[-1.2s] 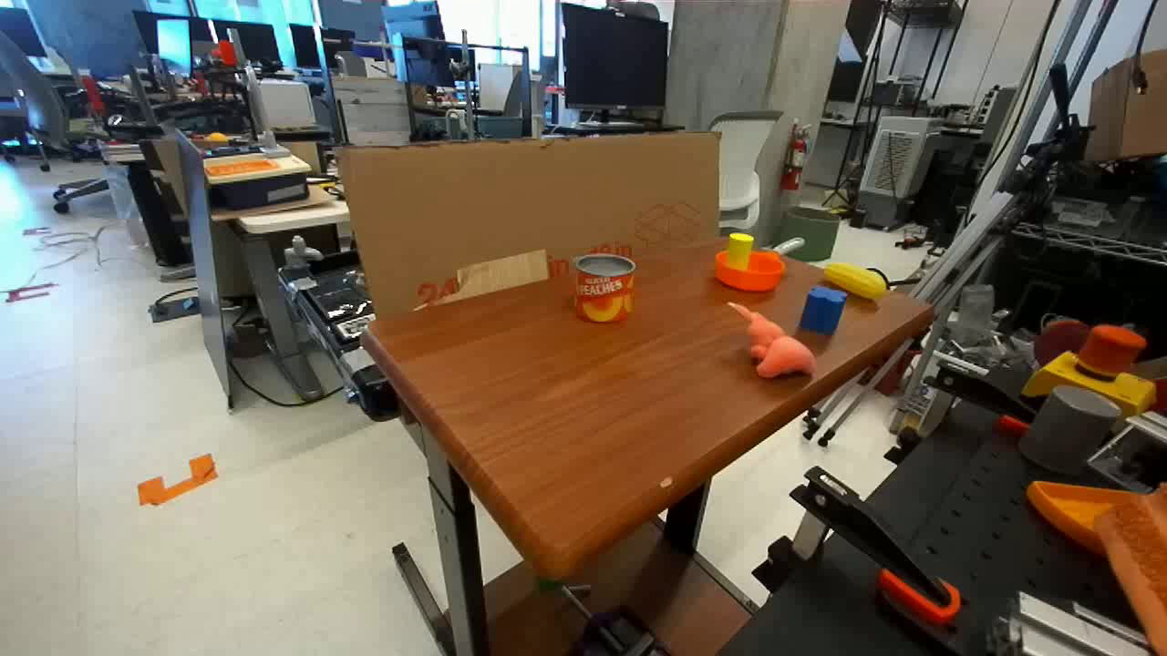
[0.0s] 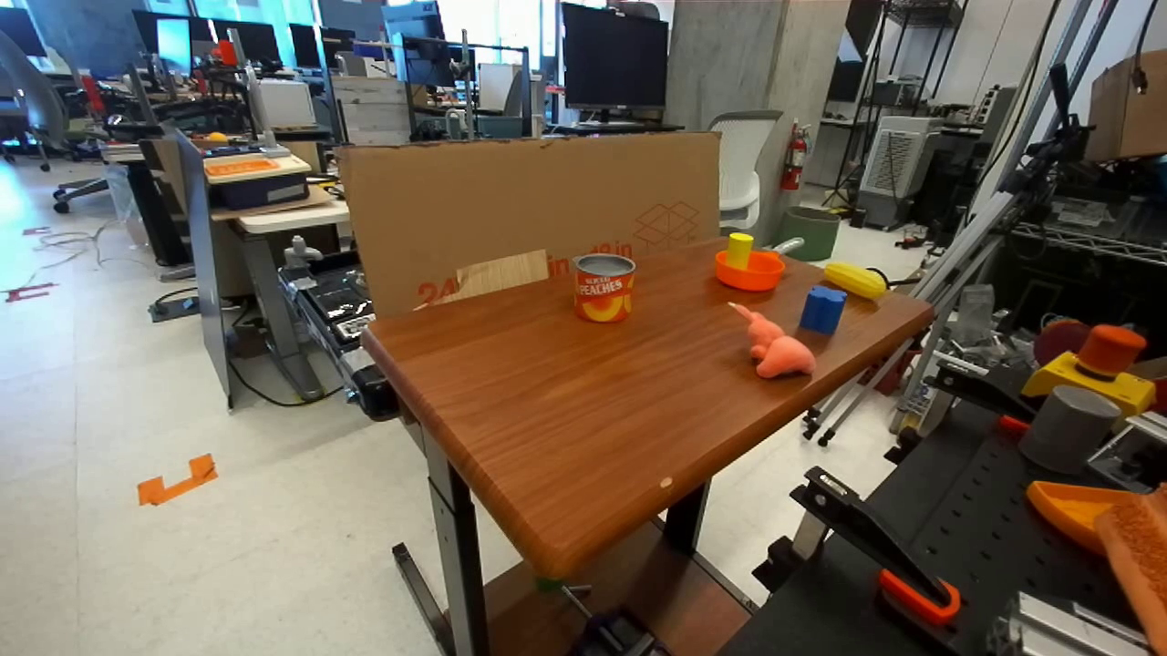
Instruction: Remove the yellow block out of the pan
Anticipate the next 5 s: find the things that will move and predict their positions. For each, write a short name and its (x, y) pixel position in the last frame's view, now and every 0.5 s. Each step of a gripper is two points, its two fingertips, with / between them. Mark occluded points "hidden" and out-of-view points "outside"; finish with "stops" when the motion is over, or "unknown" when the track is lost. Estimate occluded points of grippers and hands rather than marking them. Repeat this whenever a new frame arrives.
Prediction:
yellow cylindrical block: (738, 255) (738, 255) (738, 255) (738, 255) (738, 255) (739, 223) (741, 155) (743, 87) (744, 90) (744, 156) (753, 208)
gripper: outside (888, 82)/(823, 74) (805, 157)/(746, 151) (789, 209)/(731, 206) (777, 243)/(723, 243) (747, 257)/(724, 257) (753, 245)/(732, 245) (756, 101)/(732, 96) (757, 85)/(734, 80) (754, 161)/(733, 159) (763, 221)/(743, 221)

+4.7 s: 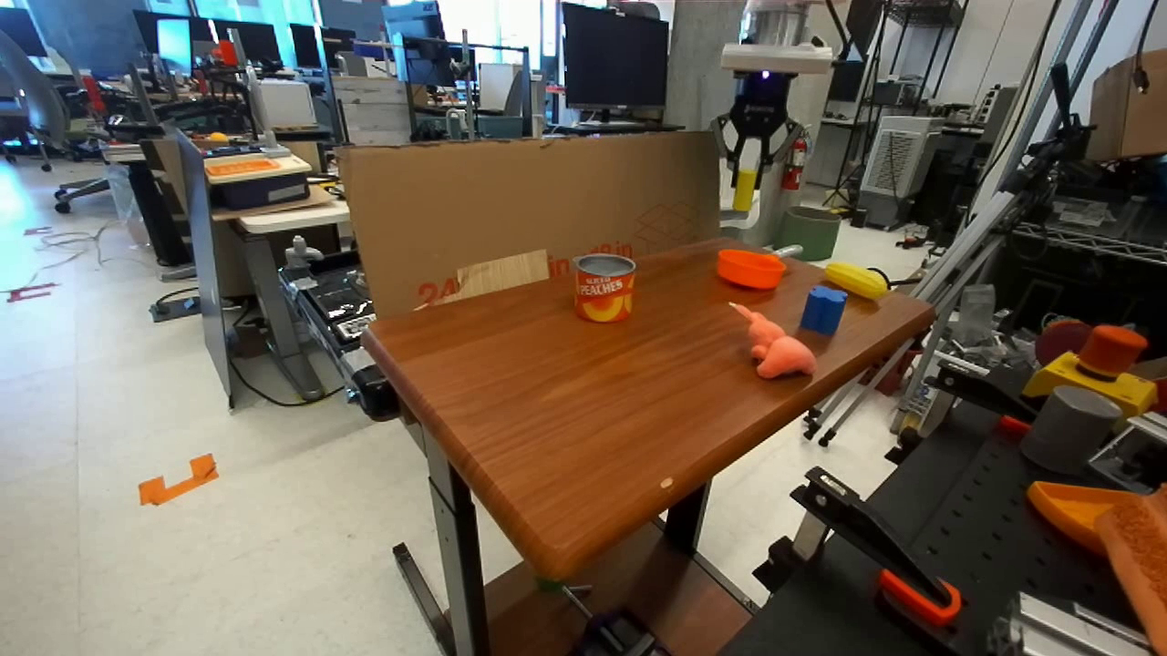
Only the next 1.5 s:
yellow cylindrical block: (744, 190) (761, 224) (766, 235) (766, 235)
gripper: (755, 190)/(735, 189) (773, 228)/(752, 230) (784, 227)/(750, 232) (796, 198)/(739, 209)

